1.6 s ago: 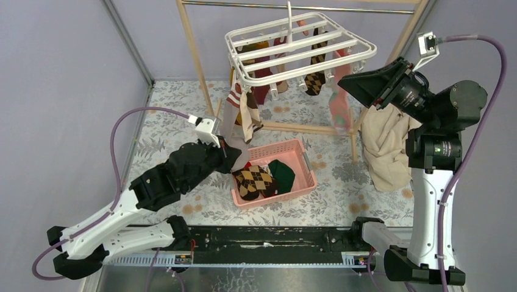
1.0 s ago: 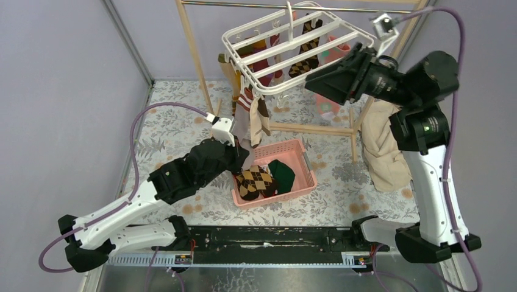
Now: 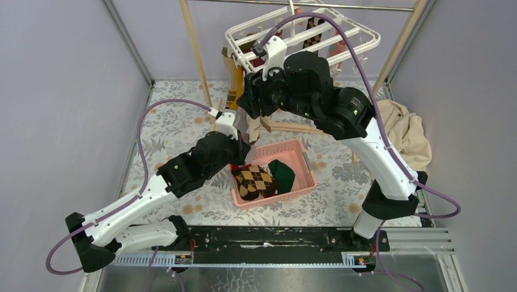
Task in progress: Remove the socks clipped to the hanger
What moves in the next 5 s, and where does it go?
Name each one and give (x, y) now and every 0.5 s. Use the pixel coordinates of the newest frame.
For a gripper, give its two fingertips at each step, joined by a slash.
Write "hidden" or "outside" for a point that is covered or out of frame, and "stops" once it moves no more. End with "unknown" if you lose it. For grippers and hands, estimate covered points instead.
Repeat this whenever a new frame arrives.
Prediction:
grey sock with red stripes: (246, 125) (264, 124) (282, 124) (295, 117) (296, 115) (293, 114) (288, 111) (287, 111) (286, 110) (290, 114) (296, 118)
mustard yellow sock: (235, 85) (253, 95) (272, 105) (280, 102) (282, 98) (282, 100) (282, 103) (284, 106) stops
cream and brown sock: (258, 123) (295, 119) (332, 115) (329, 101) (330, 121) (346, 114) (325, 113) (334, 112) (345, 111) (342, 115) (346, 111)
brown argyle sock: (313, 38) (289, 36) (265, 34) (273, 39) (279, 40) (278, 40) (276, 40) (273, 41) (270, 42) stops
pink sock with teal patches: (338, 56) (326, 47) (314, 37) (313, 34) (327, 37) (319, 39) (321, 39) (321, 39) (321, 39) (319, 39) (312, 39)
olive and beige striped sock: (230, 69) (235, 81) (239, 93) (246, 97) (249, 101) (250, 106) (255, 109) (257, 109) (258, 109) (258, 109) (253, 109)
maroon and purple sock: (257, 56) (251, 60) (245, 63) (252, 60) (254, 61) stops
robot's left gripper: (250, 147)/(250, 147) (250, 148)/(250, 148) (274, 149)/(274, 149) (289, 133)/(289, 133) (293, 125)/(293, 125) (289, 125)/(289, 125) (284, 122)/(284, 122) (282, 121)/(282, 121) (281, 118)/(281, 118) (288, 127)/(288, 127) (291, 133)/(291, 133)
robot's right gripper: (237, 101)/(250, 92) (263, 89)/(278, 82) (296, 68)/(313, 64) (305, 69)/(321, 66) (304, 86)/(317, 81) (303, 86)/(316, 83) (302, 87)/(316, 83) (301, 92)/(316, 88) (307, 92)/(324, 89) (308, 91)/(325, 88) (312, 84)/(328, 83)

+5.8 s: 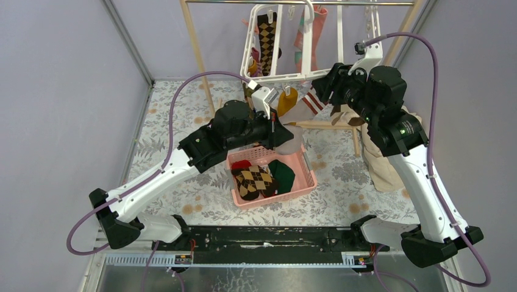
grey sock with red stripes: (297, 118) (296, 118) (293, 120) (295, 119) (288, 136) (281, 155) (274, 171) (271, 182) stops
mustard yellow sock: (286, 105) (286, 106) (286, 107) (285, 108) (286, 110) (286, 112) (283, 114) stops
cream and brown sock: (347, 112) (342, 112) (340, 112) (344, 111) (347, 110) (343, 109) (342, 106) (338, 102) (327, 101) (332, 97) (339, 96)
pink sock with teal patches: (311, 40) (317, 39) (316, 39) (320, 41) (317, 41) (316, 42) (322, 46) stops
robot's left gripper: (294, 135)/(294, 135) (294, 136)/(294, 136) (288, 141)/(288, 141) (288, 142)/(288, 142) (289, 142)/(289, 142) (287, 146)/(287, 146) (280, 165)/(280, 165) (270, 165)/(286, 171) (263, 153)/(283, 159) (255, 142)/(276, 148) (249, 140)/(271, 146)
robot's right gripper: (314, 81)/(326, 80) (316, 81)/(322, 81) (313, 81)/(326, 80) (317, 79)/(328, 78) (324, 77)/(324, 77) (312, 84)/(329, 83) (310, 102)/(327, 99) (305, 115)/(321, 112) (301, 121)/(316, 118) (295, 130)/(309, 127) (289, 138)/(301, 134)

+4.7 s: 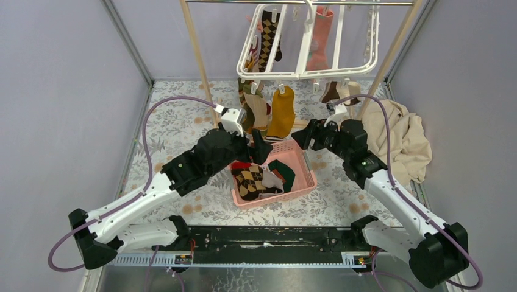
cream and brown sock: (340, 94) (339, 98) (337, 100) (335, 101) (333, 105) (333, 106) stops
brown argyle sock: (270, 41) (276, 47) (278, 46) (282, 47) (288, 50) stops
pink sock with teal patches: (320, 44) (320, 47) (322, 47) (324, 49) (330, 51) stops
robot's left gripper: (251, 141)/(273, 147) (249, 141)/(271, 147) (249, 142)/(271, 147) (250, 142)/(272, 147) (259, 121)/(281, 129) (250, 106)/(273, 116) (245, 89)/(268, 96) (258, 81)/(274, 86) (260, 81)/(274, 85) (262, 76)/(278, 82) (266, 75)/(278, 79)
robot's right gripper: (293, 134)/(306, 131) (285, 140)/(296, 135) (280, 134)/(284, 132) (280, 131)/(280, 131) (286, 132)/(286, 132) (288, 136)/(288, 136) (289, 138)/(289, 138) stops

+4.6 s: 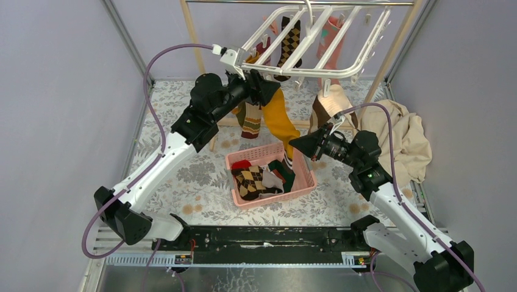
mustard yellow sock: (280, 122) (280, 122) (295, 149) (287, 159) (291, 174) stops
cream and brown sock: (331, 109) (331, 109) (331, 110) (327, 111) (315, 113) (319, 112) (314, 107) (308, 103) (295, 97) (283, 95) (272, 93)
brown argyle sock: (289, 48) (291, 52) (292, 51) (292, 52) (288, 45) (291, 51) (292, 50) (297, 51) (297, 50) (305, 50) (314, 51)
pink sock with teal patches: (330, 52) (331, 52) (330, 52) (332, 52) (330, 52) (331, 56) (334, 59) (335, 62) (338, 67) (342, 73) (345, 80)
olive and beige striped sock: (250, 105) (248, 109) (249, 107) (247, 108) (251, 105) (245, 106) (245, 104) (243, 101) (244, 95) (244, 89) (245, 83)
maroon and purple sock: (260, 66) (260, 66) (261, 67) (259, 71) (259, 73) (259, 75) (259, 77) (260, 79) (262, 76) (265, 72) (267, 68)
robot's left gripper: (263, 76)/(278, 82) (268, 76)/(277, 79) (271, 77)/(274, 78) (263, 81)/(279, 86) (259, 99)/(275, 105) (242, 105)/(263, 110) (221, 115)/(244, 115) (217, 119)/(240, 118) (216, 121)/(238, 120) (214, 124)/(236, 123) (213, 125)/(235, 123)
robot's right gripper: (290, 141)/(290, 141) (290, 140)/(290, 140) (291, 142)/(291, 142) (292, 155)/(292, 155) (289, 164)/(292, 163) (289, 160)/(299, 157) (267, 166)/(277, 161) (254, 150)/(266, 146) (241, 132)/(257, 127) (239, 126)/(256, 123) (236, 124)/(256, 121)

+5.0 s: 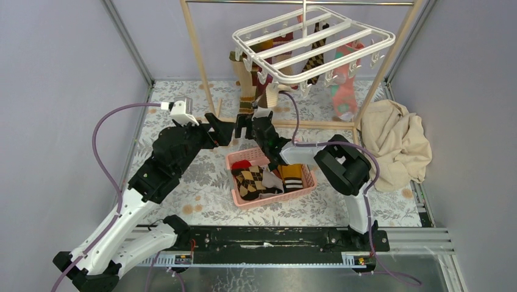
cream and brown sock: (271, 93) (259, 95) (249, 98) (251, 102) (253, 102) (261, 107) (273, 113) (291, 117) (305, 118) (315, 118) (326, 118)
brown argyle sock: (316, 52) (322, 60) (329, 67) (330, 68) (327, 66) (323, 61) (316, 54) (305, 48) (298, 46) (293, 48) (288, 49)
pink sock with teal patches: (346, 81) (344, 86) (343, 91) (344, 89) (346, 87) (347, 80) (347, 69) (343, 56) (338, 51) (334, 50) (329, 49)
olive and beige striped sock: (245, 82) (253, 75) (261, 68) (262, 66) (261, 65) (253, 74) (249, 82) (248, 92) (248, 98) (247, 101) (246, 104)
maroon and purple sock: (267, 68) (274, 66) (280, 64) (279, 64) (278, 64) (274, 67) (268, 67) (265, 70) (263, 71) stops
robot's right gripper: (236, 124)/(255, 121) (244, 115)/(244, 115) (255, 118)/(257, 118) (265, 113)/(280, 111) (283, 132)/(298, 128) (304, 127)/(319, 118) (316, 105)/(326, 97) (304, 97)/(318, 90) (310, 94)/(326, 88) (314, 83)/(326, 81) (321, 74)/(331, 73)

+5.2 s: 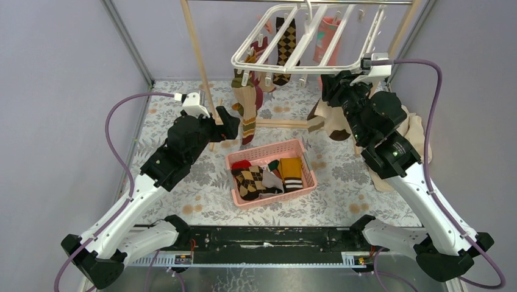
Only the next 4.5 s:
cream and brown sock: (330, 119) (342, 107) (354, 94) (361, 79) (364, 66) (362, 73) (357, 85) (354, 96) (349, 96) (351, 88)
brown argyle sock: (285, 50) (272, 45) (257, 45) (242, 60) (240, 72) (246, 61) (253, 49) (262, 47) (262, 48) (257, 55)
pink sock with teal patches: (327, 48) (316, 46) (300, 41) (280, 40) (275, 43) (283, 44) (295, 41) (304, 41) (307, 46) (299, 52)
olive and beige striped sock: (246, 105) (258, 111) (270, 117) (284, 119) (295, 119) (289, 119) (277, 120) (270, 119) (263, 117) (267, 124)
maroon and purple sock: (259, 73) (255, 76) (254, 94) (256, 105) (265, 109) (262, 104) (254, 94) (254, 86) (250, 83) (245, 85)
robot's left gripper: (217, 120)/(240, 119) (216, 120)/(239, 119) (214, 121)/(237, 120) (211, 120)/(235, 119) (212, 119)/(236, 118) (217, 120)/(240, 119) (252, 111)/(272, 114) (263, 108)/(272, 110) (262, 108)/(262, 108) (266, 113)/(266, 113)
robot's right gripper: (323, 73)/(334, 72) (342, 64)/(353, 65) (358, 59)/(367, 62) (364, 46)/(372, 50) (360, 33)/(370, 40) (365, 41)/(384, 51) (351, 65)/(369, 74) (346, 81)/(362, 89) (343, 93)/(358, 99) (348, 102)/(366, 112)

